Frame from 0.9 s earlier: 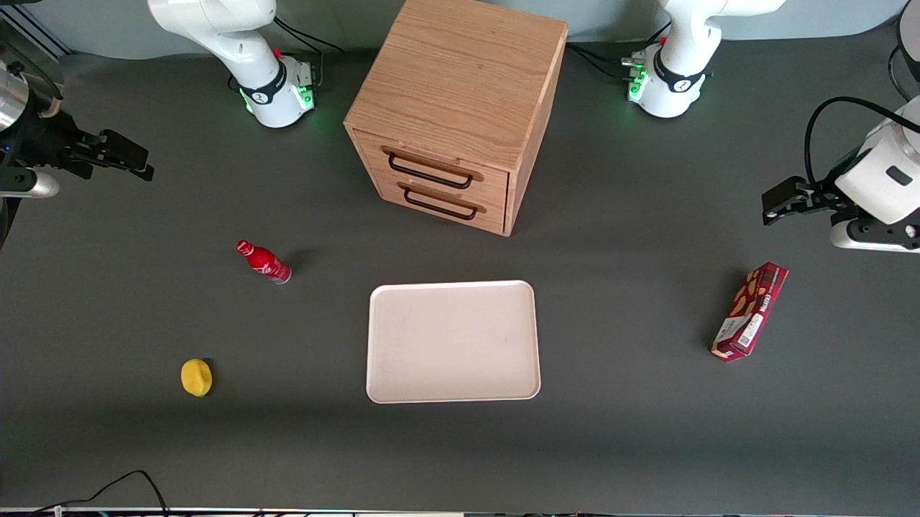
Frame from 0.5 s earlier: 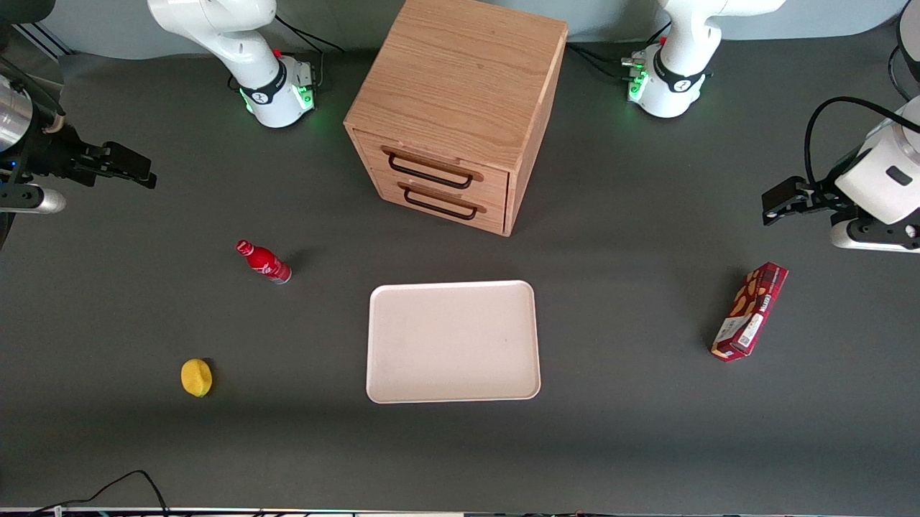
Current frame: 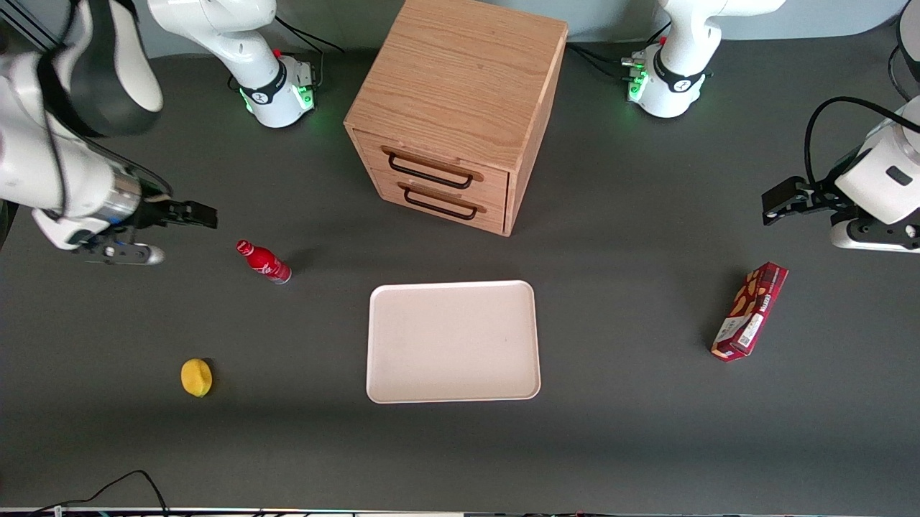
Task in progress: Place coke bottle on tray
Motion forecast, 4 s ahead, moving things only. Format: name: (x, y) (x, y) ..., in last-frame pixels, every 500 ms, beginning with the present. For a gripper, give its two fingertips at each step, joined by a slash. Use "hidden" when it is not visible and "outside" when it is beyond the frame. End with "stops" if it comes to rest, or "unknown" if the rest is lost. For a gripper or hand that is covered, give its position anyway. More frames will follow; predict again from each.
red coke bottle: (264, 261) (264, 261) (263, 263) (236, 251) (248, 266) (309, 317) (371, 368) (381, 377) (382, 381)
left gripper: (217, 223)/(214, 211) (257, 246)/(257, 236) (253, 253)/(254, 241) (222, 237)/(222, 224) (231, 253)/(232, 239) (294, 310)/(295, 299) (358, 367)/(359, 358) (353, 357)/(355, 348) (338, 336)/(341, 327)

